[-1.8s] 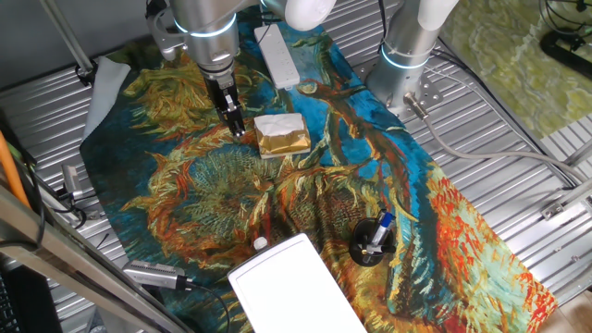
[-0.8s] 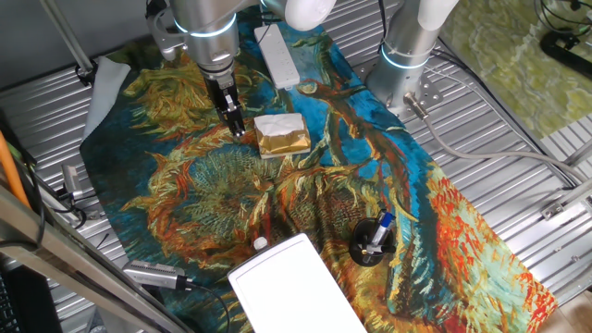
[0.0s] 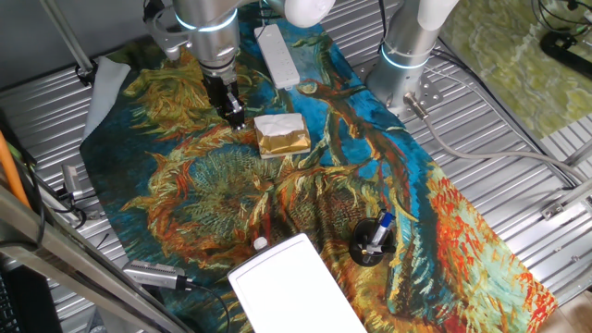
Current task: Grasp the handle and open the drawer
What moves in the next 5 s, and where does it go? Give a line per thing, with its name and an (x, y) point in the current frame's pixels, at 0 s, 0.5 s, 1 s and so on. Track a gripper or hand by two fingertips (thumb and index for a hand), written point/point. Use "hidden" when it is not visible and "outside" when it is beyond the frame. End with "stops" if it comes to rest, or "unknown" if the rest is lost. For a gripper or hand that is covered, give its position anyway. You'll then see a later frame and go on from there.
gripper: (236, 129)/(222, 115) (231, 124)/(227, 122) (229, 123)/(229, 123) (228, 124)/(228, 124) (220, 127)/(220, 127) (211, 135)/(211, 135) (212, 135)/(212, 135) (213, 142)/(213, 142) (216, 154)/(216, 154) (214, 160)/(214, 160) (218, 165)/(211, 167)

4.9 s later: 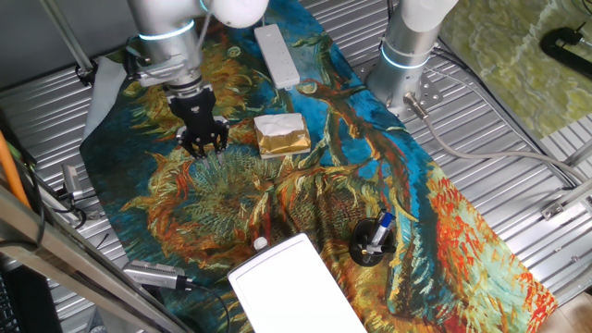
gripper: (217, 164)/(212, 166) (219, 170)/(209, 175) (226, 176)/(210, 182) (231, 187)/(215, 193) (231, 186)/(216, 192) (231, 185)/(216, 193) (230, 185)/(216, 193) (231, 185)/(217, 193) (231, 185)/(216, 193) (231, 185)/(217, 193) (229, 196)/(216, 205)

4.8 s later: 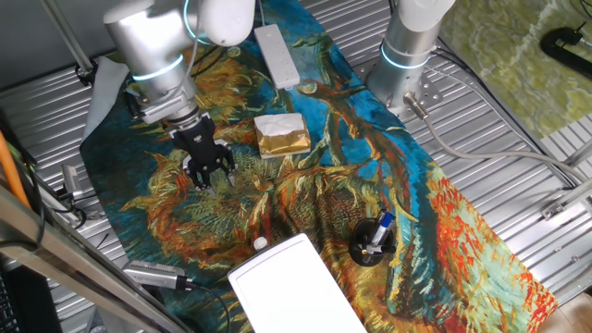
gripper: (231, 186)/(217, 195) (230, 199)/(216, 208) (236, 207)/(222, 216) (244, 214)/(230, 223) (252, 224)/(237, 232) (256, 228)/(242, 237) (261, 235)/(246, 243) (265, 240)/(250, 248) (267, 244)/(252, 252) (269, 247)/(253, 255) (270, 250)/(254, 257)

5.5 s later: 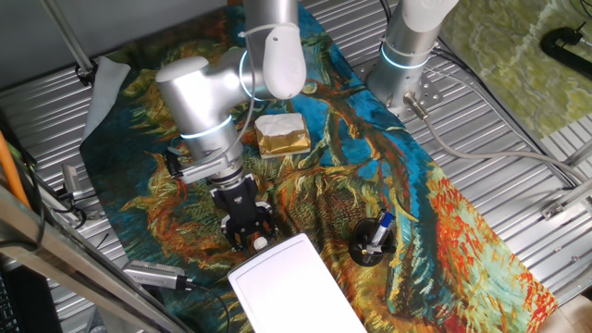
gripper: (270, 250)/(255, 257) (269, 251)/(256, 257) (267, 252)/(259, 256) (267, 252)/(258, 256) (266, 251)/(257, 255) (264, 247)/(256, 251) (261, 242)/(253, 246) (259, 238)/(251, 242) (258, 235)/(250, 239) (257, 232)/(249, 236) (256, 229)/(248, 233)

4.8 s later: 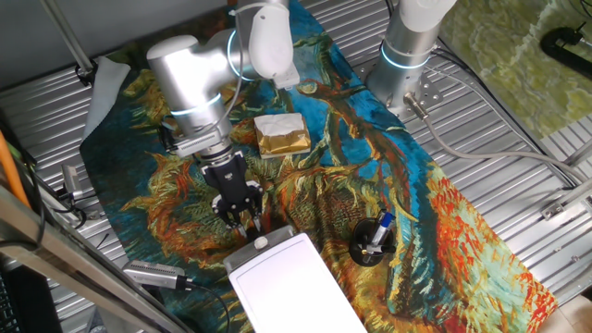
gray drawer with black handle: (277, 275) (275, 272) (274, 269) (273, 265) (273, 264) stops
gripper: (256, 230)/(248, 235) (255, 228)/(247, 232) (254, 224)/(246, 228) (254, 221)/(246, 225) (253, 218)/(245, 222) (253, 217)/(245, 221) (253, 217)/(245, 221) (252, 217)/(244, 221) (252, 216)/(244, 220) (253, 215)/(244, 220) (259, 214)/(238, 226)

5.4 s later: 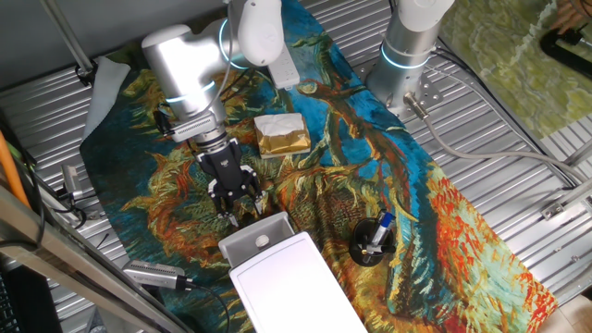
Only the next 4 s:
human hand: (575, 29)/(559, 32) (576, 25)/(563, 25) (577, 22)/(566, 20) outside outside outside outside outside outside
gripper: (258, 214)/(239, 225) (254, 218)/(243, 224) (252, 219)/(245, 223) (252, 218)/(244, 222) (252, 218)/(244, 222) (253, 218)/(245, 222) (259, 213)/(241, 222) (259, 200)/(231, 214) (244, 188)/(217, 202)

